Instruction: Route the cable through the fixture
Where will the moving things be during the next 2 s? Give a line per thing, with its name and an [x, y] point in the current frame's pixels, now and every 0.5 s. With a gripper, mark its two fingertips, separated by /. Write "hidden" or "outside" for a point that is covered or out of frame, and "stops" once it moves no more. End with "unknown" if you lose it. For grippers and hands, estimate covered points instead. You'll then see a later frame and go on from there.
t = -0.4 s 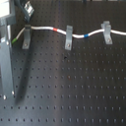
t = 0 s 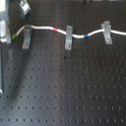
white cable with colored bands: [61, 32] [61, 32] [62, 32] [64, 32] [64, 31]
robot gripper: [9, 43]/[9, 40] [8, 27]/[8, 23] [9, 24]/[10, 21] [17, 29]/[17, 26] [23, 32]/[23, 29]

